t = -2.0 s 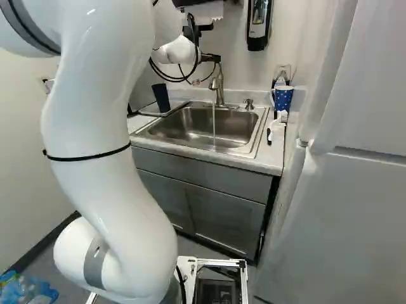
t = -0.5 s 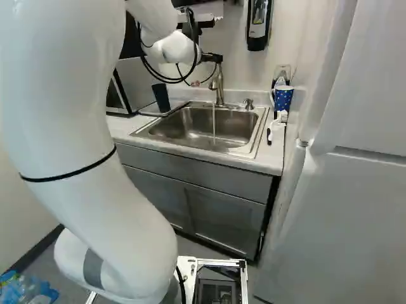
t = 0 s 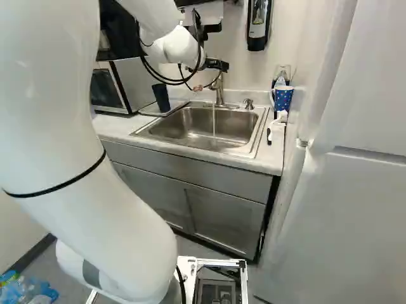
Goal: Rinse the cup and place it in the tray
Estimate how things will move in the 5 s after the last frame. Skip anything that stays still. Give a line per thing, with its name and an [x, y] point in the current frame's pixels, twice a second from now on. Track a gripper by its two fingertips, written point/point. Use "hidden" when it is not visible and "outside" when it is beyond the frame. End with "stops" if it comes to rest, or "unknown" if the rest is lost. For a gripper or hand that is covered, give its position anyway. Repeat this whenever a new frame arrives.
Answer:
robot gripper: [197, 68]/[225, 70] [195, 87]/[224, 89] [193, 102]/[222, 104] [192, 110]/[220, 111] [192, 107]/[221, 109] [194, 97]/[223, 99] [196, 82]/[225, 83] [197, 66]/[226, 68] [197, 63]/[225, 63] [197, 57]/[224, 58] [195, 57]/[221, 57]

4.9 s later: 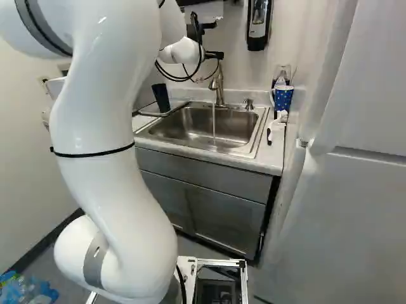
robot gripper: [195, 56]/[221, 57] [195, 58]/[220, 58] [194, 59]/[220, 60] [193, 61]/[219, 61] [192, 65]/[219, 66] [192, 68]/[219, 69] [197, 70]/[225, 71] [201, 74]/[229, 76] [202, 84]/[231, 85] [199, 101]/[230, 102] [198, 105]/[230, 106]

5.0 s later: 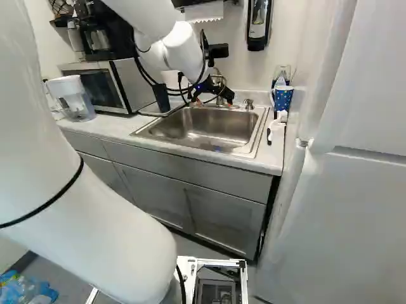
metal faucet handle: [218, 71] [218, 71] [218, 71] [218, 71] [219, 71] [220, 71] [225, 70] [230, 69] [230, 68] [222, 67] [218, 67]
robot gripper: [198, 105]/[230, 106] [197, 105]/[230, 106] [190, 99]/[223, 102] [190, 98]/[223, 100] stops

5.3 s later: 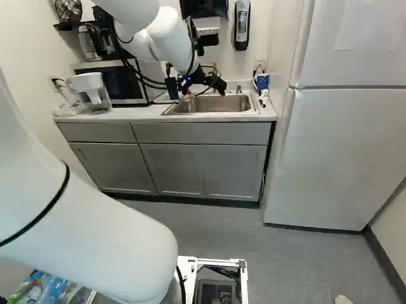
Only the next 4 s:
robot gripper: [188, 95]/[222, 98] [188, 96]/[221, 99] [187, 98]/[220, 100] [186, 103]/[219, 105] [182, 111]/[215, 113] [177, 121]/[210, 123] [173, 132]/[206, 133] [171, 138]/[204, 139] [169, 142]/[202, 144]

